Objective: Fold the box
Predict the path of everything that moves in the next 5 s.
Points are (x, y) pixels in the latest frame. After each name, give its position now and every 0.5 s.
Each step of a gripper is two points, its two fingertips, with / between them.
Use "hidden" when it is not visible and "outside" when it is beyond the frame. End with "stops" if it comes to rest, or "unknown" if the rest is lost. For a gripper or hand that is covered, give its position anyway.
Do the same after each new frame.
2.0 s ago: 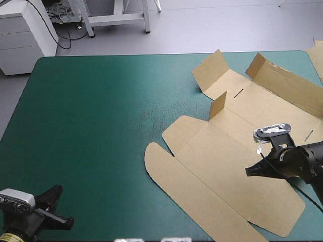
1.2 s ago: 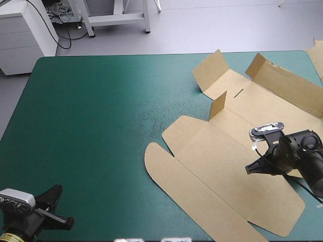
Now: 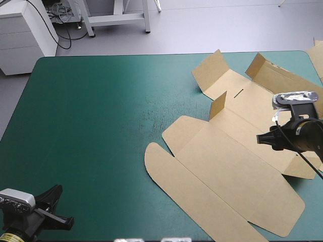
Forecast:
right gripper: (275, 149)/(277, 135) (298, 152)/(300, 134) (316, 153)/(321, 133) (316, 160)/(321, 144) (315, 168)/(322, 155) (314, 172)/(321, 163) (309, 167)/(319, 164) (305, 161)/(316, 164) (301, 163)/(309, 166) (298, 163)/(301, 165) (292, 141)/(295, 141)

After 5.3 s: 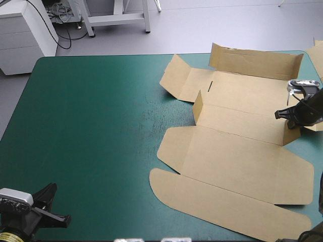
brown cardboard box: (240, 138) (204, 144) (174, 153) (166, 159) stops
right gripper: (289, 127)/(291, 126) (237, 113)/(239, 111) (190, 112)/(191, 109) (171, 119)/(171, 117) (165, 119)/(165, 115) (163, 113)/(164, 103) (162, 85)/(168, 76) (198, 78)/(207, 66) (220, 124)/(226, 116) (241, 171)/(245, 167) (251, 192)/(253, 189)

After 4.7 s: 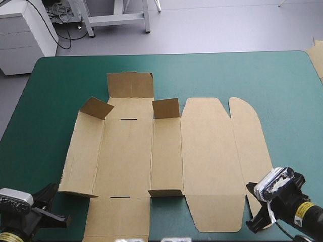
left gripper: (52, 183)/(57, 185) (52, 183)/(57, 185) (50, 183)/(59, 185) (42, 181)/(65, 186) (44, 169)/(70, 173) (67, 145)/(89, 149) (70, 135)/(91, 138) (55, 135)/(73, 136) (61, 150)/(80, 153) (71, 167)/(91, 172) (76, 160)/(89, 165)
right gripper: (248, 186)/(251, 183) (252, 194)/(254, 192) stops

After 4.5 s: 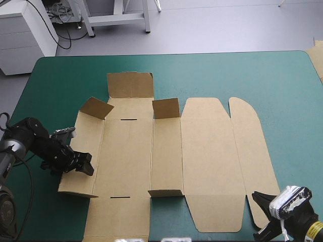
brown cardboard box: (165, 157) (165, 156) (165, 154) (154, 155) (157, 159) (172, 165) (174, 170) (171, 171) stops
left gripper: (72, 168)/(92, 174) (77, 160)/(89, 164) (81, 151)/(86, 154) (91, 118)/(94, 120) (110, 102)/(112, 104) (135, 106)/(136, 109) (144, 111)/(144, 114) (142, 113)/(142, 116) (140, 114)/(140, 117) stops
right gripper: (252, 194)/(255, 192) (252, 194)/(255, 192) (252, 194)/(255, 192) (252, 194)/(255, 192) (253, 194)/(255, 191) (253, 193)/(256, 191) (253, 193)/(256, 190) (251, 193)/(258, 187) (250, 190)/(263, 180) (254, 181)/(268, 171) (258, 172)/(274, 163)

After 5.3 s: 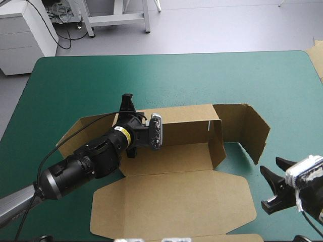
brown cardboard box: (168, 172) (168, 172) (168, 172) (168, 172) (167, 172) (165, 173) (163, 173) stops
right gripper: (260, 167)/(277, 158) (246, 128)/(260, 118) (240, 110)/(251, 101) (235, 97)/(243, 87) (232, 93)/(237, 83) (229, 102)/(234, 92) (227, 117)/(228, 108) (224, 141)/(221, 133) (217, 152)/(214, 145) (208, 150)/(205, 142) (208, 150)/(210, 141)

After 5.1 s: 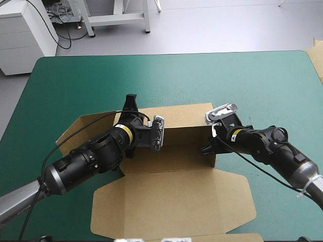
brown cardboard box: (161, 174) (161, 173) (165, 171) (165, 171) (173, 169) (183, 166) (192, 164) (192, 164) (192, 164) (193, 163) (196, 161)
left gripper: (140, 116)/(140, 119) (141, 117)/(141, 140) (148, 129)/(146, 154) (150, 130)/(148, 155) (133, 127)/(136, 146) (112, 122)/(122, 134) (91, 117)/(108, 123) (84, 134)/(101, 139) (78, 150)/(94, 155) (73, 161)/(89, 167) (73, 162)/(88, 167)
right gripper: (209, 150)/(211, 141) (207, 147)/(209, 139) (203, 140)/(205, 134) (202, 138)/(204, 133) (209, 131)/(211, 127) (217, 121)/(219, 118) (225, 112)/(228, 110) (227, 105)/(232, 104) (229, 99)/(236, 97) (231, 95)/(238, 94) (231, 101)/(237, 99)

